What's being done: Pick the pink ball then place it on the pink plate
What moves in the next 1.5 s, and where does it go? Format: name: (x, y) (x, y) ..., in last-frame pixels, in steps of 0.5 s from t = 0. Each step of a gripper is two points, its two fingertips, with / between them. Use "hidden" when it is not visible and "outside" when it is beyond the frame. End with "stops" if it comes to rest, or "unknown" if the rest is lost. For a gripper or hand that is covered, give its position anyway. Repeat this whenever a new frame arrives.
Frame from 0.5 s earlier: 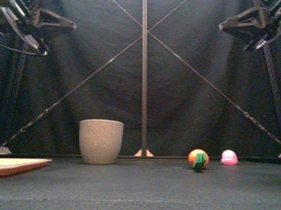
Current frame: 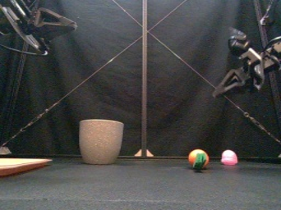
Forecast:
left gripper: (76, 27)/(75, 29) (77, 28)/(76, 31) (76, 35)/(74, 38) (76, 37)/(74, 40)
right gripper: (213, 95)/(215, 96) (222, 129)/(233, 136) (225, 148)/(238, 151) (223, 160)/(239, 158)

